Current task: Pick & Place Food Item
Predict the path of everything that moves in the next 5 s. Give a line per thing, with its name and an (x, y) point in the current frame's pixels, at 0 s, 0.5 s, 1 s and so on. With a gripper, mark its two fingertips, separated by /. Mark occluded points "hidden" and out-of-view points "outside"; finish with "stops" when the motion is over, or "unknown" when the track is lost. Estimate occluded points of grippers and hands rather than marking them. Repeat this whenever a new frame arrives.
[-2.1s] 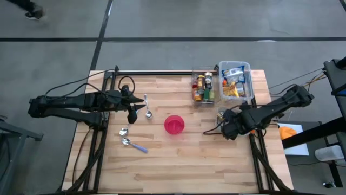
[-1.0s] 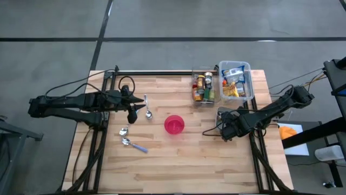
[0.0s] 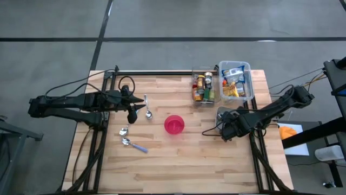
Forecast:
robot's left gripper: (144, 100)/(145, 105) (144, 100)/(145, 105) (144, 100)/(145, 105) (144, 100)/(145, 105) (144, 100)/(145, 105) (144, 100)/(145, 105) (144, 100)/(145, 105) (146, 99)/(147, 102) (149, 103)/(151, 104) (151, 105)/(155, 105) (147, 105)/(152, 105)
robot's right gripper: (228, 122)/(230, 119) (217, 119)/(220, 116) (201, 119)/(202, 115) (205, 110)/(206, 106) stops

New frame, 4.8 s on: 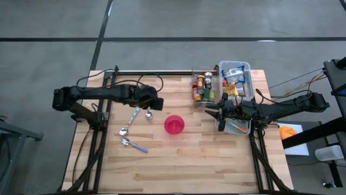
robot's left gripper: (152, 104)/(156, 104) (145, 104)/(150, 104) (149, 103)/(153, 103) (149, 110)/(153, 109) (146, 107)/(152, 107) (145, 106)/(152, 106) (146, 107)/(150, 107) (149, 106)/(152, 106) (150, 106)/(152, 106) stops

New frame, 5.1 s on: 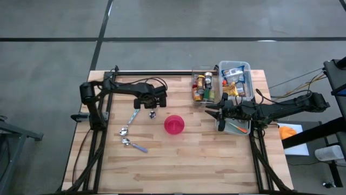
plain silver spoon: (151, 106) (161, 103) (172, 114) (183, 125) (193, 135) (198, 139) (198, 139) (200, 140) (197, 146) (194, 149) (194, 149)
robot's left gripper: (152, 107)/(152, 107) (161, 103)/(161, 103) (174, 110)/(174, 110) (185, 122)/(185, 122) (194, 135)/(194, 135) (198, 139)/(198, 139) (197, 139)/(197, 139) (200, 139)/(200, 139) (198, 145)/(199, 145) (195, 147)/(195, 147) (194, 148)/(196, 148)

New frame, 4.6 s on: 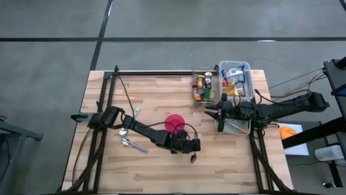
robot's left gripper: (195, 148)/(195, 148) (193, 148)/(195, 148) (192, 148)/(196, 147) (194, 139)/(199, 140) (189, 115)/(192, 118) (188, 108)/(190, 113) stops
robot's right gripper: (204, 111)/(205, 108) (204, 111)/(205, 108) (204, 111)/(205, 108) (204, 111)/(205, 108) (204, 111)/(205, 108) (204, 111)/(205, 108) (204, 111)/(205, 108) (204, 111)/(205, 108) (205, 116)/(205, 115) (205, 124)/(205, 124) (203, 132)/(203, 132)

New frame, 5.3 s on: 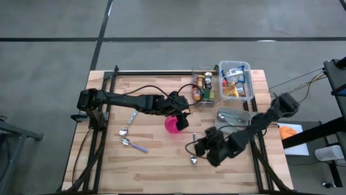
robot's right gripper: (198, 139)/(198, 139) (195, 147)/(195, 147) (193, 146)/(197, 146) (192, 146)/(198, 145) (201, 147)/(208, 145) (200, 147)/(206, 146) (201, 147)/(207, 147) (201, 147)/(207, 147) (204, 146)/(206, 146) (204, 146)/(205, 146) (206, 143)/(207, 143)

